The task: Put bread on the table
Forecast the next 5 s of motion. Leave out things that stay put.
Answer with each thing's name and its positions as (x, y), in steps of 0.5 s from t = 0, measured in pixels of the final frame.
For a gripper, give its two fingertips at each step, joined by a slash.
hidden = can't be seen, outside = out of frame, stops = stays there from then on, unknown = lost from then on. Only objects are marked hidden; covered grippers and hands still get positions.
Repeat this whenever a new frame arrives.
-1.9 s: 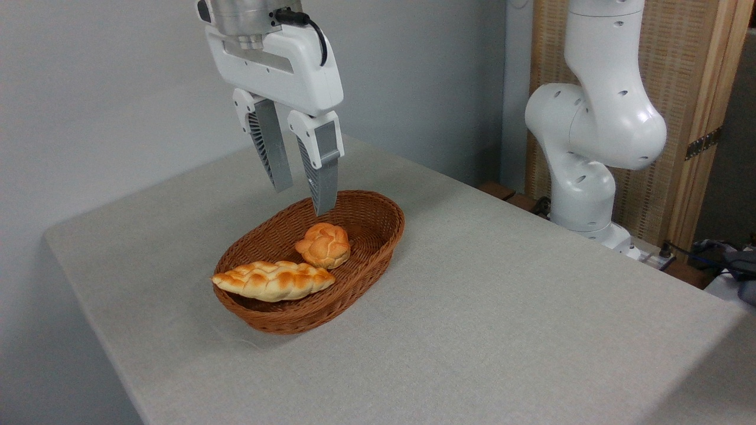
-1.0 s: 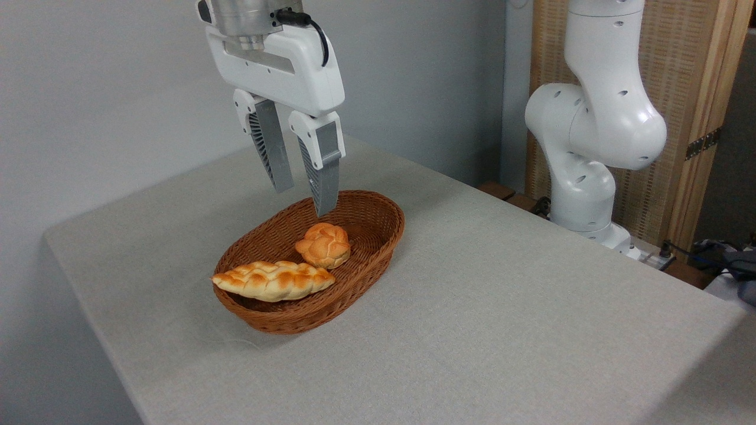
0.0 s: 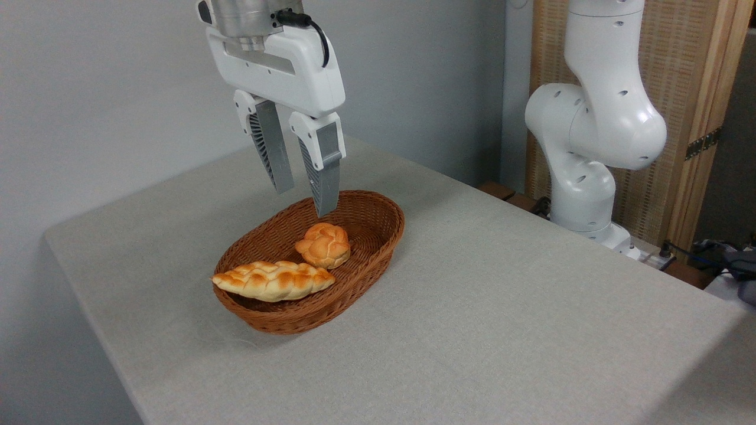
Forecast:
robot gripper: (285, 190)/(326, 214) (285, 190)/(325, 215) (293, 192)/(334, 216) (269, 198)/(304, 227) (262, 219)/(287, 248) (268, 238)/(282, 270) (270, 249)/(280, 281) (270, 264)/(274, 297) (273, 269)/(278, 302) stops

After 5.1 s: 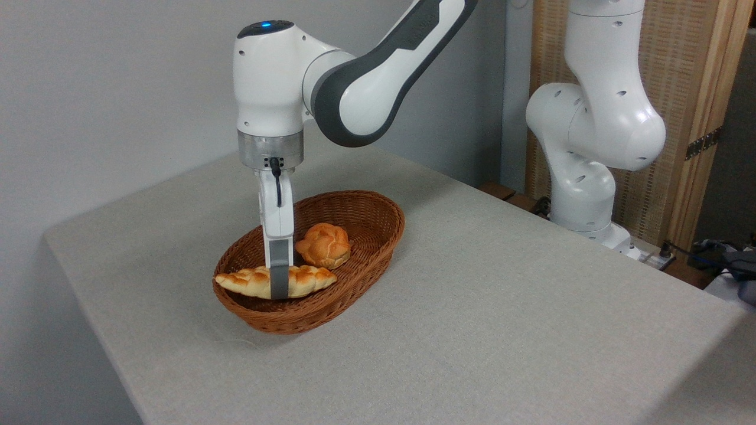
long braided bread: (275, 282) (275, 281) (281, 269) (295, 255) (317, 284) (322, 297) (328, 310) (338, 321) (341, 345) (327, 394) (327, 394)
robot gripper: (274, 275)/(280, 299) (276, 282)/(279, 290) (280, 269)/(284, 276) (294, 254)/(299, 262) (317, 283)/(324, 292) (324, 297)/(333, 308) (332, 311)/(341, 323) (339, 318)/(352, 334) (336, 308)/(360, 342) (328, 300)/(356, 334) (295, 253)/(336, 285)

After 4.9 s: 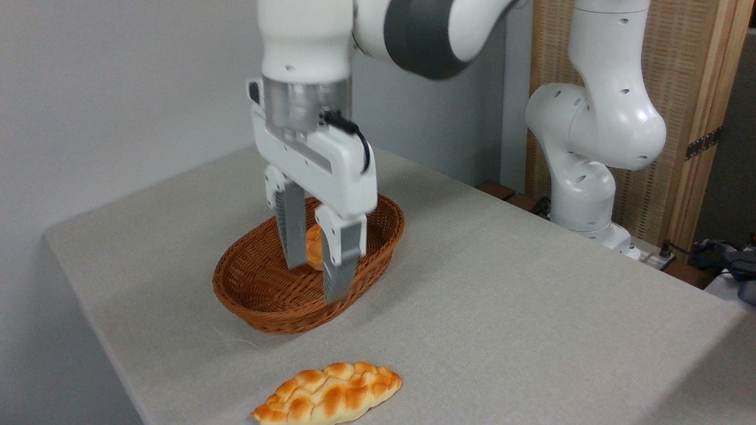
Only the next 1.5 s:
robot gripper: (297, 266)/(337, 300) (291, 202)/(334, 228) (280, 196)/(320, 223) (274, 192)/(311, 220)

